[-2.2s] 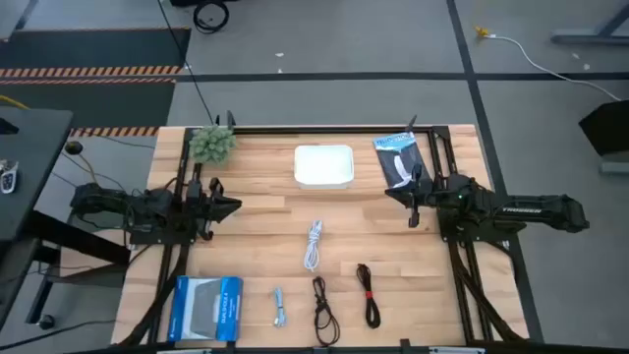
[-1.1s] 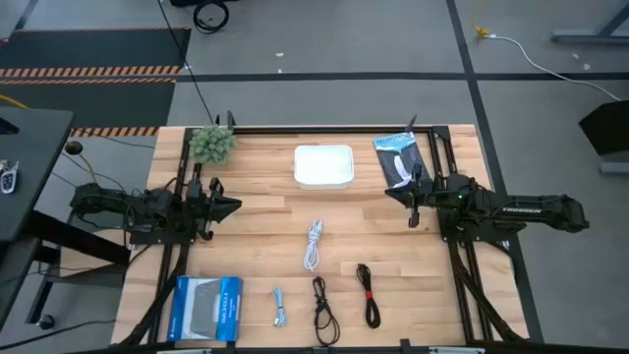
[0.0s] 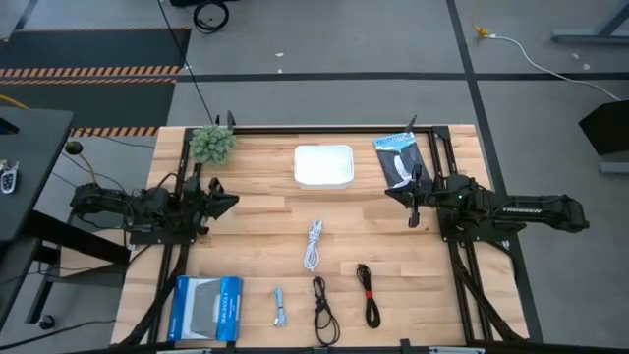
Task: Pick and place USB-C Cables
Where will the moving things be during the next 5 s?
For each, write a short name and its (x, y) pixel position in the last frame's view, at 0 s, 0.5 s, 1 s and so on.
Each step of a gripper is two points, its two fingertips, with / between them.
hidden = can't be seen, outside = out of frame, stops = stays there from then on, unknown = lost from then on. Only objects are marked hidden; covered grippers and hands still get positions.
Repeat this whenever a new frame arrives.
robot's left gripper: (239, 196)/(239, 198) (228, 167)/(228, 168) (241, 167)/(241, 168) (282, 198)/(283, 199) (303, 239)/(305, 241) (304, 235)/(307, 237) (312, 229)/(316, 232) (312, 236)/(316, 239) (312, 245)/(316, 248) (312, 242)/(317, 244) (311, 243)/(322, 248)

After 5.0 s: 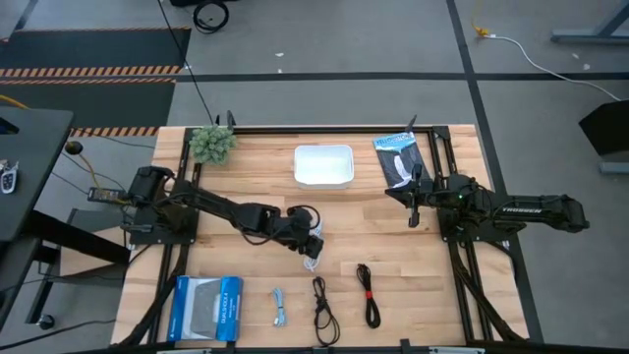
white coiled cable: (313, 245) (313, 245) (313, 245) (313, 245) (313, 246) (314, 240) (319, 213) (326, 185) (341, 152) (346, 135) (345, 130)
robot's left gripper: (311, 243)/(322, 248) (312, 228)/(321, 232) (313, 229)/(324, 236) (307, 233)/(324, 241) (308, 239)/(321, 247) (310, 242)/(318, 247) (318, 242)/(320, 243) (335, 188)/(336, 191) (345, 150)/(346, 153) (351, 117)/(352, 121) (354, 104)/(355, 107)

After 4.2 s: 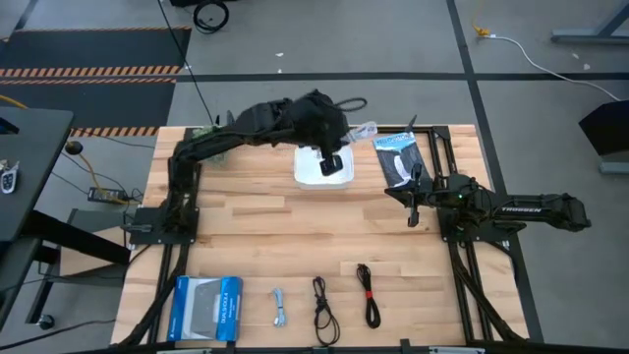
white coiled cable: (347, 139) (345, 133) (344, 128) (340, 130) (334, 142) (327, 154) (326, 157) (322, 159) (318, 161) stops
robot's left gripper: (347, 137)/(348, 140) (360, 107)/(361, 110) (348, 111)/(348, 114) (341, 140)/(342, 142) (327, 150)/(327, 153) (327, 150)/(327, 153) (327, 154)/(327, 157) (322, 156)/(322, 159) (319, 159)/(319, 162) (320, 158)/(320, 165) (327, 155)/(328, 165)

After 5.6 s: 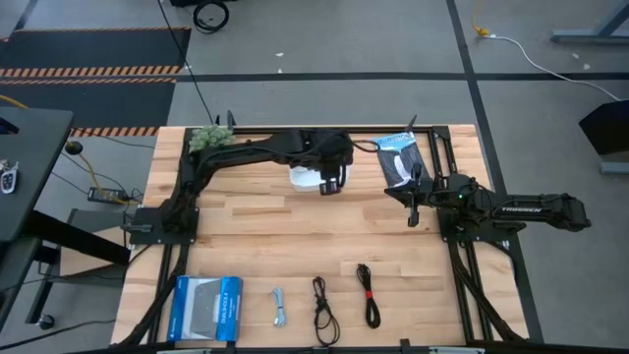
robot's left gripper: (338, 162)/(340, 168) (336, 203)/(337, 209) (318, 255)/(318, 262) (294, 282)/(293, 290) (271, 306)/(271, 309) (264, 307)/(264, 307) (267, 299)/(274, 304) (270, 301)/(285, 307) (272, 303)/(285, 309) (271, 302)/(275, 306) (273, 303)/(274, 305)

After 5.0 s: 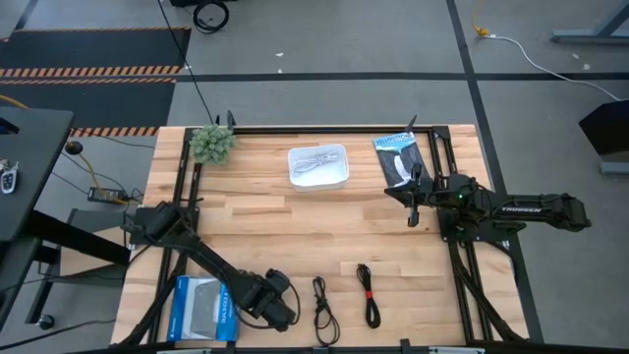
small light blue cable: hidden hidden (280, 278) (306, 263) (328, 230) (336, 173) (326, 121) (330, 129) (324, 145) (315, 160) (306, 174)
robot's left gripper: (273, 303)/(274, 305) (275, 303)/(276, 305) (282, 287)/(283, 289) (307, 264)/(308, 266) (333, 231)/(333, 232) (340, 174)/(340, 175) (329, 118)/(330, 119) (334, 125)/(335, 127) (331, 148)/(332, 149) (320, 168)/(320, 169) (310, 177)/(311, 178)

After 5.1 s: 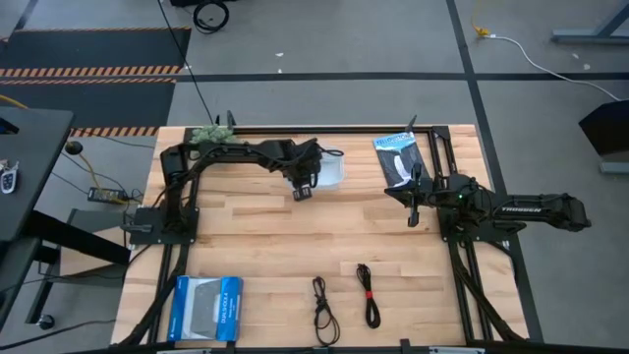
robot's left gripper: (307, 179)/(308, 180) (308, 179)/(308, 181) (307, 177)/(308, 179) (307, 175)/(308, 180) (310, 171)/(312, 178) (331, 148)/(333, 156) (337, 147)/(339, 155) (339, 211)/(339, 220) (337, 248)/(334, 257) (337, 276)/(332, 282) (333, 296)/(319, 308)

